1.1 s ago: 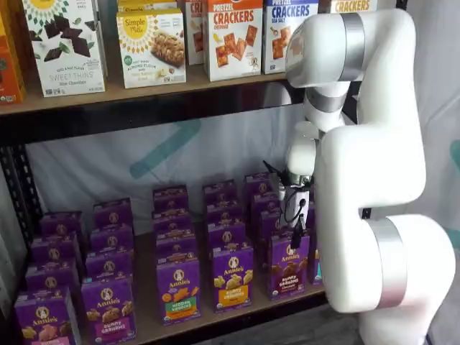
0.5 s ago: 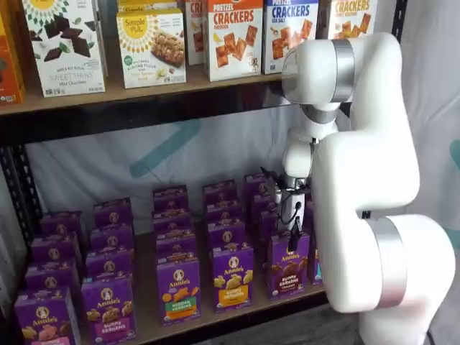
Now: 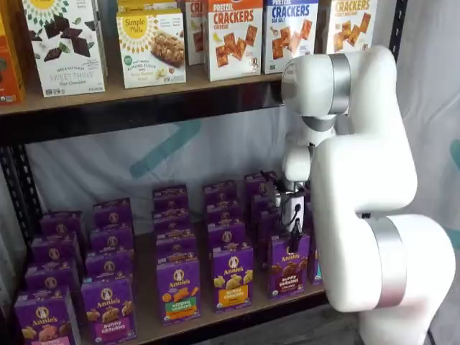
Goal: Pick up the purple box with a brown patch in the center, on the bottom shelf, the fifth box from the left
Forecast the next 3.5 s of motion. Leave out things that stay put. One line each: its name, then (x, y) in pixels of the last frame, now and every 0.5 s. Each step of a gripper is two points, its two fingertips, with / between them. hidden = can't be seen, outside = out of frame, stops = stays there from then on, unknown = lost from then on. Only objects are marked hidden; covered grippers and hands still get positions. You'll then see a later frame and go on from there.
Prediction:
white gripper with black fingers: (293, 253)/(290, 240) (292, 257)/(289, 243) (291, 260)/(288, 246) (289, 261)/(287, 248) (288, 261)/(286, 250) (287, 260)/(286, 252) stops

